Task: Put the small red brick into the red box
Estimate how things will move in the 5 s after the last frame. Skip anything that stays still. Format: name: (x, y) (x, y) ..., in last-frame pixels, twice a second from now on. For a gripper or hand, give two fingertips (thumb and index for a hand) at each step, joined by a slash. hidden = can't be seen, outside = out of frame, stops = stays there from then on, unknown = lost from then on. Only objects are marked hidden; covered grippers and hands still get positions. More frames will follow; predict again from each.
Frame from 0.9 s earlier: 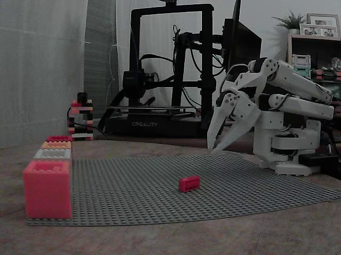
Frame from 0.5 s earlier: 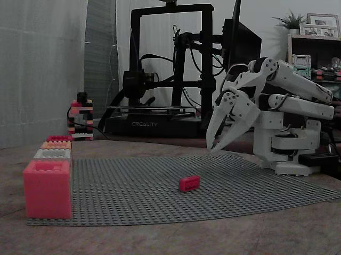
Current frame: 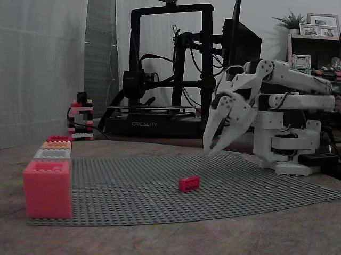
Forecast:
small red brick: (189, 184) (189, 184) (189, 184) (189, 184) (189, 184) (189, 184) (189, 184) (187, 183) (178, 181) (164, 174) (126, 149)
human hand: outside (331, 85)/(327, 89) (325, 81)/(322, 86) (321, 80)/(318, 85) (319, 80)/(317, 85) (319, 81)/(316, 86) (318, 81)/(315, 86) (318, 81)/(315, 87) (317, 82)/(315, 87) (317, 82)/(314, 86) (315, 81)/(312, 86)
gripper: (208, 155)/(208, 155) (182, 130)/(182, 130) (179, 140)/(180, 140) (188, 153)/(195, 156) (188, 162)/(196, 166) (190, 171)/(200, 175) (189, 180)/(199, 185) (188, 186)/(198, 190) (184, 184)/(187, 185) (159, 177)/(160, 178) (75, 110)/(72, 107)

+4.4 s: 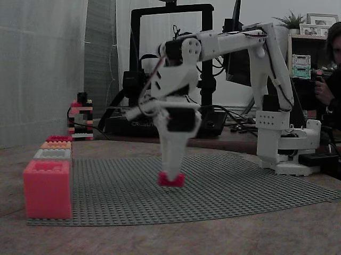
small red brick: (171, 180) (134, 154) (96, 128) (67, 110) (66, 119) (66, 127) hidden hidden hidden hidden hidden
human hand: (317, 82)/(314, 87) (316, 81)/(312, 86) (314, 81)/(310, 85) (313, 81)/(308, 85) (311, 82)/(307, 87) (310, 83)/(306, 88) (310, 83)/(306, 88) (315, 81)/(312, 84) (332, 82)/(328, 87) outside outside
gripper: (173, 182)/(174, 183) (91, 124)/(88, 121) (54, 104)/(52, 101) (67, 117)/(65, 114) (65, 121)/(63, 119) (66, 129)/(64, 127) (65, 129)/(60, 123) (69, 124)/(69, 124) (119, 111)/(119, 111) (196, 154)/(196, 154) (208, 153)/(208, 153)

